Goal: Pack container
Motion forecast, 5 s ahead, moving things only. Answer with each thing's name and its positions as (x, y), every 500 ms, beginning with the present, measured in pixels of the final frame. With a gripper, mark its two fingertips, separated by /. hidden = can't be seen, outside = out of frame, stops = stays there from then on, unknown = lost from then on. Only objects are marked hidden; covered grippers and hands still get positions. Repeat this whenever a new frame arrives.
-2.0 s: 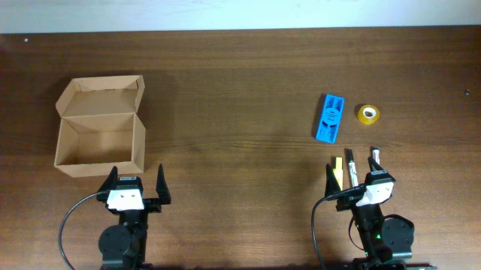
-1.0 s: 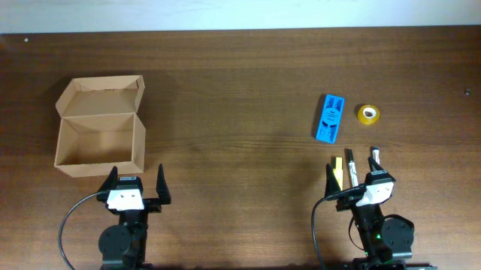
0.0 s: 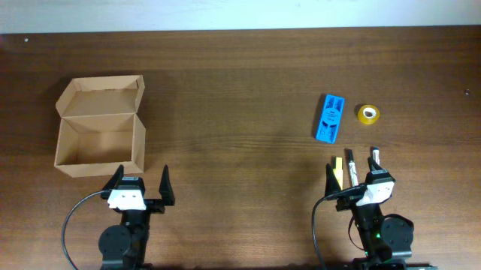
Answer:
open cardboard box: (101, 126) (101, 126) (101, 126) (101, 126) (101, 126) (101, 128) (102, 132) (115, 126) (183, 95) (244, 103) (240, 118)
robot's left gripper: (123, 167)/(163, 166) (118, 154)/(160, 151) (114, 87)/(156, 96) (131, 96)/(169, 104) (116, 124)/(144, 123) (123, 143)/(149, 140) (140, 142)/(140, 142) (147, 130)/(147, 130) (248, 109)/(248, 109) (283, 123)/(283, 123) (274, 126)/(274, 126)
robot's right gripper: (329, 165)/(367, 159) (372, 140)/(412, 147) (442, 74)/outside (436, 95)/(476, 108) (436, 96)/(476, 108) (435, 96)/(475, 109) (435, 97)/(475, 109) (434, 97)/(474, 109) (428, 99)/(467, 111) (422, 97)/(458, 109) (420, 96)/(455, 108)

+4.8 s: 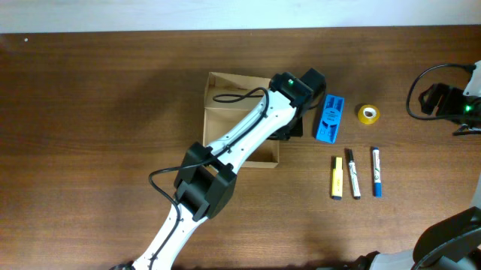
open cardboard box: (243, 120) (236, 116) (232, 114) stops
robot's left gripper: (276, 134)/(276, 134) (256, 123)/(280, 119) (249, 111)/(282, 108) (194, 58)/(237, 54) (69, 67)/(110, 50) (44, 104)/(82, 85) stops
robot's right gripper: (421, 97)/(457, 108) (420, 96)/(455, 108) (419, 95)/(454, 107) (404, 90)/(434, 100) (369, 89)/(398, 95) (322, 102)/(353, 116) (317, 117)/(345, 132) (321, 121)/(343, 130) (325, 128)/(354, 135) (321, 115)/(352, 119) (321, 118)/(352, 121)

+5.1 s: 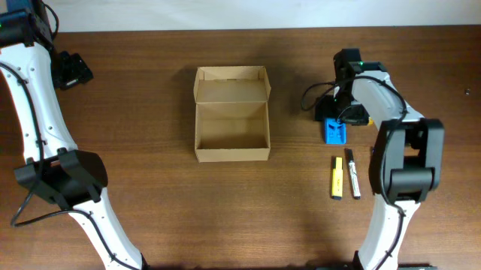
blue rectangular eraser: (334, 120) (334, 120) (339, 105) (318, 66) (239, 96) (234, 119) (232, 133) (233, 142) stops
robot's right gripper: (320, 122)/(351, 124) (329, 125)/(339, 125) (333, 108)/(345, 109) (305, 72)/(317, 69) (237, 104)/(242, 92) (231, 122)/(232, 109) (239, 148)/(239, 137) (237, 152)/(238, 140) (234, 145)/(238, 121) (282, 79)/(300, 60) (409, 82)/(428, 90)

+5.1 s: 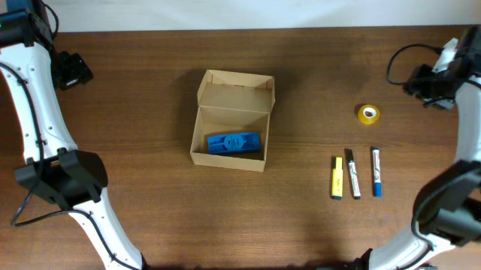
yellow tape roll: (368, 114) (368, 114) (368, 114) (371, 119) (370, 124) (308, 112) (247, 100) (227, 135) hidden (225, 152) (225, 152)
robot's right gripper: (402, 87)/(420, 95) (369, 106)/(382, 114) (370, 111)/(382, 119) (373, 121)/(376, 122) (375, 126)/(375, 126) (352, 56)/(353, 56) (246, 94)/(246, 94) (227, 129)/(227, 129) (226, 151)/(229, 139) (225, 142)/(231, 121) (248, 105)/(258, 85)

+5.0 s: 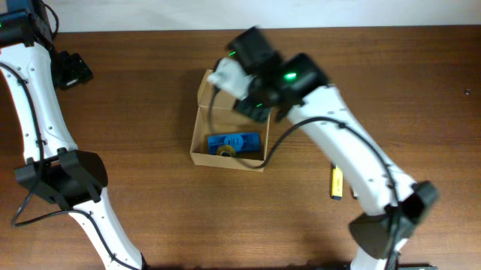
yellow highlighter: (337, 178) (337, 178) (337, 177) (337, 174) (337, 171) (314, 160) (277, 144) (240, 127) (230, 145) hidden hidden
robot's right gripper: (248, 105)/(258, 85) (340, 128)/(357, 126) (331, 166)/(346, 168) (329, 182)/(343, 184) (336, 181)/(337, 182) (326, 106)/(328, 105) (263, 94)/(264, 92) (243, 130)/(243, 129) (233, 149)/(233, 147) (231, 161)/(234, 145) (229, 141)/(235, 123)

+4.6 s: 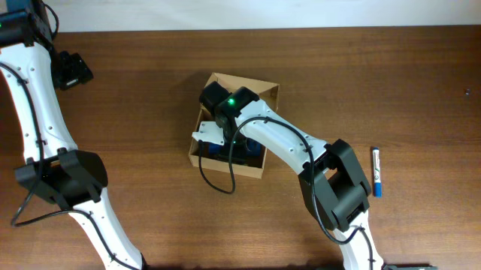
white marker with black cap: hidden hidden hidden (353, 174) (353, 174) (354, 172) (341, 144) (275, 105) (249, 120) (233, 148) (232, 147)
robot's right gripper: (231, 163)/(235, 144) (232, 128)/(239, 110) (349, 102)/(369, 96) (347, 153)/(365, 151) (346, 168)/(360, 168) (353, 166)/(354, 166) (353, 119)/(353, 119) (270, 87)/(270, 87) (225, 143)/(225, 143) (227, 147)/(227, 147) (230, 153)/(232, 142)

